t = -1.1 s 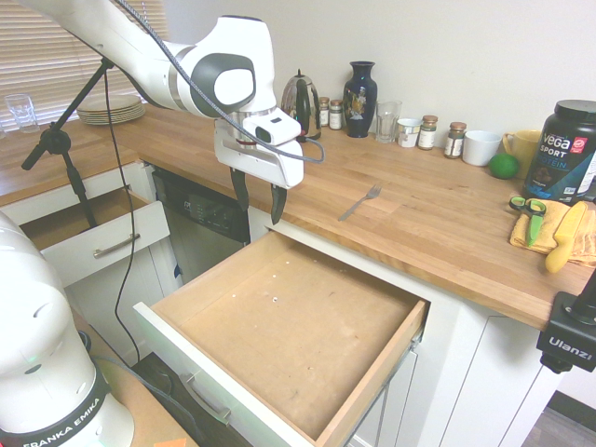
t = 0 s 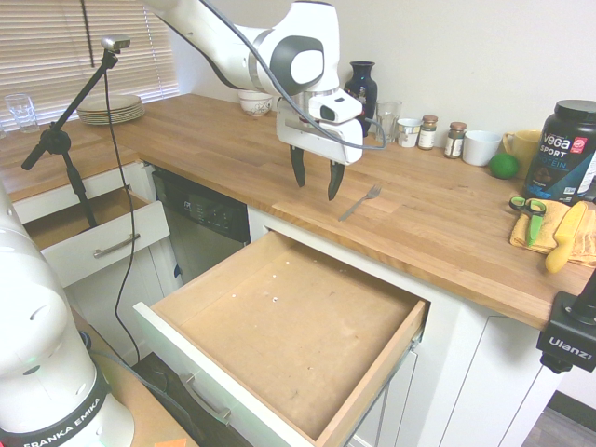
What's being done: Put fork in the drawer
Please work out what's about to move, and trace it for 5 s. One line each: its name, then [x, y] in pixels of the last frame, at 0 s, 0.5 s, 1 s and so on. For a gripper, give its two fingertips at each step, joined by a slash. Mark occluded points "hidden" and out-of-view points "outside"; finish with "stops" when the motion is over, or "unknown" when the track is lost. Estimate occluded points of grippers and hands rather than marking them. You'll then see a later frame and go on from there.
metal fork: [361, 201] [361, 201] [361, 201] [361, 201] [361, 201] [361, 201] [359, 201] [354, 197] [351, 190] [348, 183] [340, 175]
gripper: [335, 197]/[308, 184] [351, 194]/[325, 183] [367, 194]/[341, 183] [374, 197]/[349, 186] [375, 201]/[351, 190] [373, 200]/[349, 189] [368, 199]/[353, 192] [359, 196]/[353, 194] [356, 195]/[356, 195] [354, 181]/[354, 181] [349, 169]/[349, 169]

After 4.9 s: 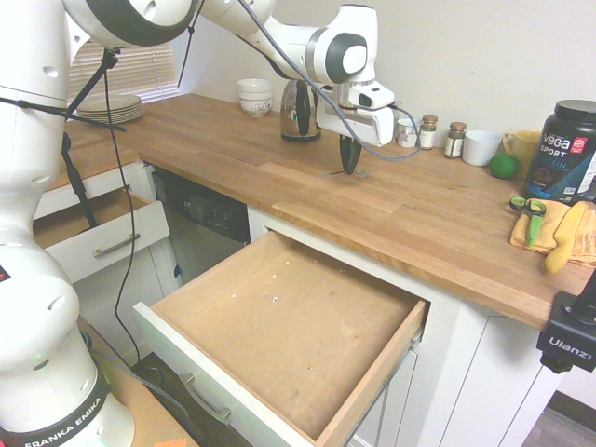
metal fork: [345, 173] [319, 180] [292, 210] [288, 240] [274, 265] [269, 288] [273, 315] [270, 338] [270, 340] [270, 343] [271, 347]
gripper: [351, 172]/[351, 172] [328, 176]/[328, 176] [302, 205]/[302, 205] [298, 233]/[298, 233] [280, 264]/[280, 264] [279, 285]/[279, 285] [281, 311]/[281, 311] [276, 337]/[276, 337] [276, 336]/[276, 336] [277, 337]/[277, 337] [282, 335]/[274, 330]

